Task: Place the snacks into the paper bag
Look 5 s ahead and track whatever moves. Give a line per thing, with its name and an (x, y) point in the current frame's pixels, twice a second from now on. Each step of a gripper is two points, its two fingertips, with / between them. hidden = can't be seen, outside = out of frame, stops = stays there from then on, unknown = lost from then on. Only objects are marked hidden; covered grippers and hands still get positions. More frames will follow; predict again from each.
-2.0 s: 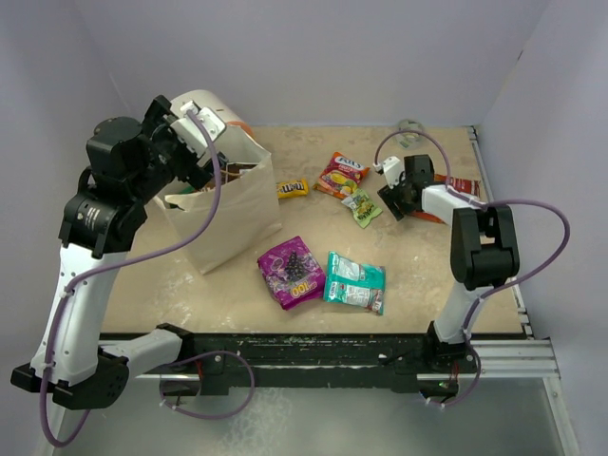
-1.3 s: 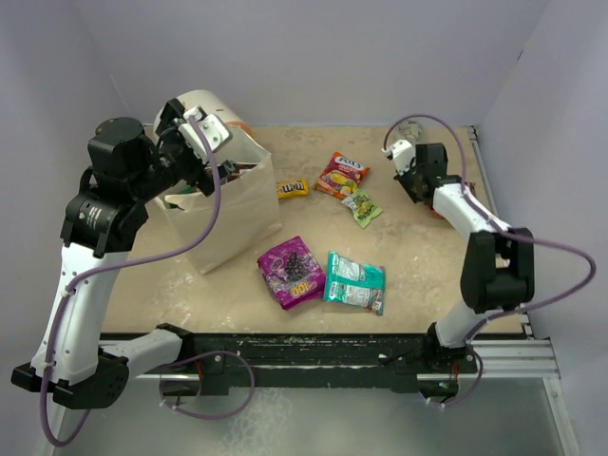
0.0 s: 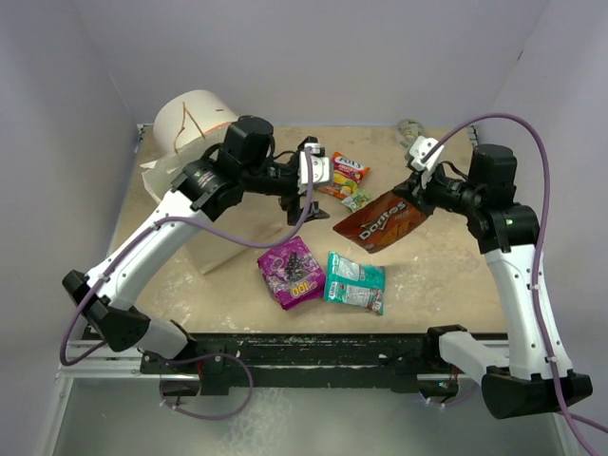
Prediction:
red Doritos chip bag: (381, 221) (381, 219) (382, 217) (371, 207) (344, 181) (285, 125) (238, 100) (203, 104) (202, 128) (201, 119) (200, 109)
robot's left gripper: (329, 175)/(330, 215) (362, 192)/(367, 223) (360, 215)/(364, 232) (360, 223)/(360, 223) (338, 189)/(338, 189) (298, 126)/(298, 126) (244, 86)/(244, 86) (211, 103)/(211, 103) (203, 119)/(203, 119) (202, 108)/(202, 108) (201, 82)/(201, 82)
robot's right gripper: (394, 189)/(394, 189) (392, 188)/(393, 187) (394, 186)/(394, 185) (395, 188)/(396, 187) (394, 209)/(409, 190) (394, 211)/(408, 191) (393, 213)/(407, 193) (391, 215)/(405, 195) (390, 215)/(402, 195) stops

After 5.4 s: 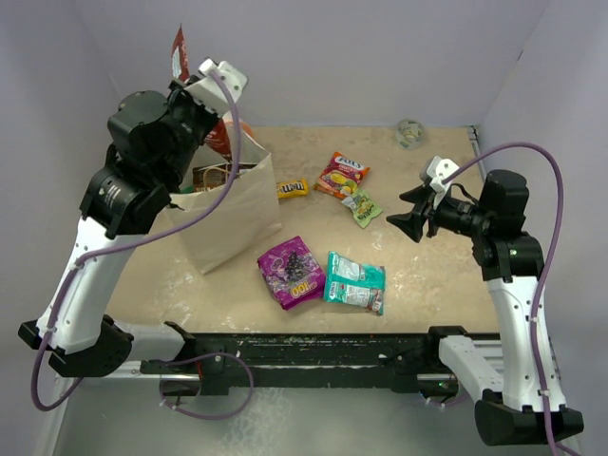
red Doritos chip bag: (199, 102) (178, 105) (174, 124) (188, 144) (196, 155) (208, 169) (224, 189) stops
robot's left gripper: (197, 89)/(197, 89) (173, 87)/(173, 87) (165, 114)/(165, 114) (198, 130)/(198, 130) (215, 139)/(215, 139) (230, 148)/(234, 146) (215, 143)/(233, 144) (192, 135)/(231, 154) (174, 145)/(214, 166) stops
robot's right gripper: (387, 216)/(400, 196) (388, 216)/(400, 196) (387, 216)/(399, 196) (387, 216)/(399, 197) (387, 218)/(399, 198) (387, 221)/(399, 200) (386, 219)/(400, 198) (383, 221)/(398, 196) (367, 237)/(378, 212) (356, 208)/(373, 191) (351, 177)/(371, 171)

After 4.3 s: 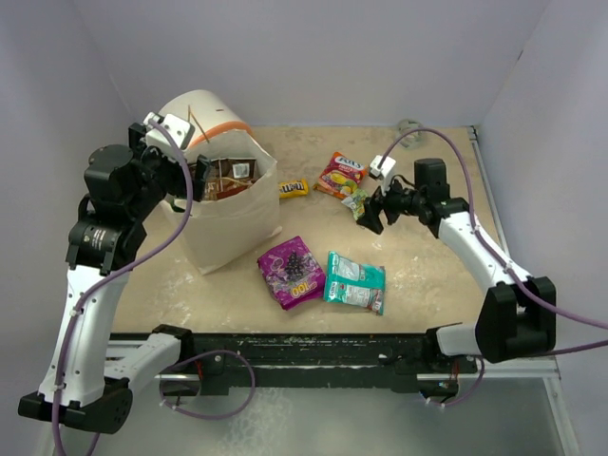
orange Fox's candy bag: (341, 176) (341, 176) (341, 176) (341, 176) (344, 176) (368, 153) (375, 146) (369, 157) (360, 181) (354, 197) (352, 201)
small green snack packet: (362, 207) (362, 207) (362, 207) (362, 207) (368, 207) (396, 198) (402, 199) stops
robot's left gripper: (169, 146)/(209, 165) (169, 145)/(209, 166) (169, 145)/(208, 165) (168, 144)/(208, 164) (167, 143)/(206, 163) (158, 139)/(199, 159) (168, 117)/(208, 145) (224, 112)/(251, 146) (293, 133)/(305, 171) (328, 168)/(332, 200) (338, 187)/(338, 201)
robot's right gripper: (357, 221)/(372, 200) (353, 185)/(373, 176) (354, 166)/(372, 167) (353, 169)/(368, 174) (355, 169)/(358, 171) (376, 143)/(377, 143) (383, 134)/(383, 134) (382, 151)/(382, 150) (372, 175)/(372, 174) (369, 188)/(369, 187) (368, 190)/(368, 189)

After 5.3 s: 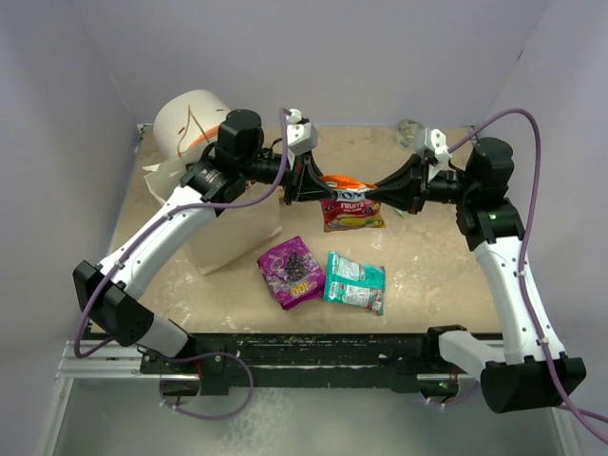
orange Fox's candy bag: (351, 203) (337, 184) (279, 123) (215, 120) (205, 142) (197, 159) (201, 160) (213, 176) (223, 189) (224, 196) (224, 196)
robot's left gripper: (338, 195)/(338, 195) (324, 178)/(324, 178) (270, 110)/(270, 110) (205, 114)/(205, 114) (205, 143)/(205, 143) (191, 148)/(191, 148) (200, 150)/(200, 150) (209, 165)/(210, 167) (206, 160)/(212, 169) (194, 141)/(212, 167) (175, 128)/(208, 156)
robot's right gripper: (367, 191)/(367, 189) (368, 208)/(380, 176) (369, 218)/(384, 190) (377, 215)/(394, 187) (376, 216)/(394, 187) (376, 217)/(394, 188) (376, 218)/(393, 189) (375, 218)/(393, 189) (375, 220)/(393, 191) (375, 220)/(393, 191) (375, 213)/(394, 186)

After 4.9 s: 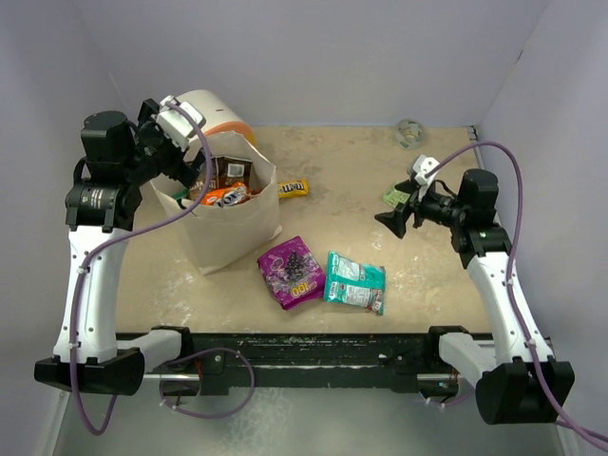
small green snack packet: (403, 199) (403, 199) (403, 199) (403, 199) (403, 199) (400, 200) (399, 200) (383, 173) (362, 152) (338, 152) (331, 160)
robot's left gripper: (176, 127)/(208, 157) (170, 129)/(206, 155) (173, 131)/(210, 158) (178, 135)/(213, 162) (181, 135)/(215, 163) (183, 137)/(217, 164) (179, 130)/(214, 159) (192, 130)/(223, 161) (225, 120)/(246, 155) (298, 134)/(305, 172) (331, 152)/(332, 179)
robot's right gripper: (376, 215)/(395, 187) (381, 192)/(406, 173) (400, 181)/(423, 176) (409, 192)/(427, 192) (409, 197)/(424, 197) (407, 201)/(413, 201) (408, 198)/(408, 198) (409, 176)/(410, 176) (380, 151)/(380, 150) (359, 149)/(359, 149) (351, 158)/(351, 157)

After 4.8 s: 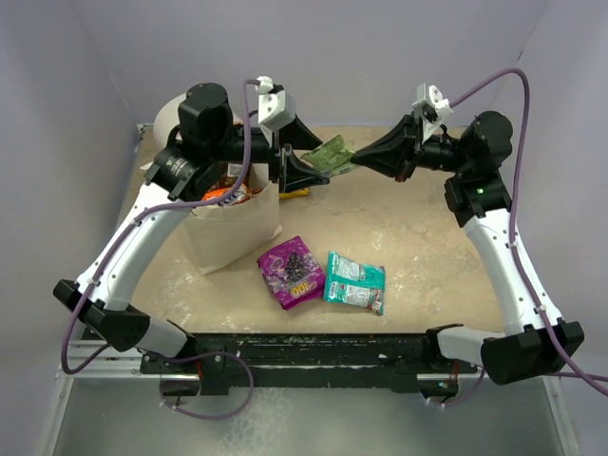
small green snack packet: (331, 158) (332, 164) (330, 164) (278, 140) hidden hidden (198, 180) (197, 184) hidden hidden hidden
robot's left gripper: (328, 148)/(330, 178) (333, 163)/(334, 173) (327, 164)/(327, 170) (273, 138)/(276, 145) (217, 134)/(222, 140) (201, 152)/(204, 157) (190, 170)/(193, 175) (193, 178)/(195, 182) (191, 172)/(199, 187) (176, 143)/(200, 176) (170, 132)/(202, 162)
robot's right gripper: (351, 156)/(351, 155) (349, 163)/(349, 163) (352, 177)/(355, 158) (360, 199)/(369, 174) (362, 220)/(373, 198) (364, 221)/(376, 198) (365, 221)/(377, 198) (364, 223)/(377, 199) (364, 224)/(377, 199) (361, 232)/(372, 207) (351, 257)/(355, 234)

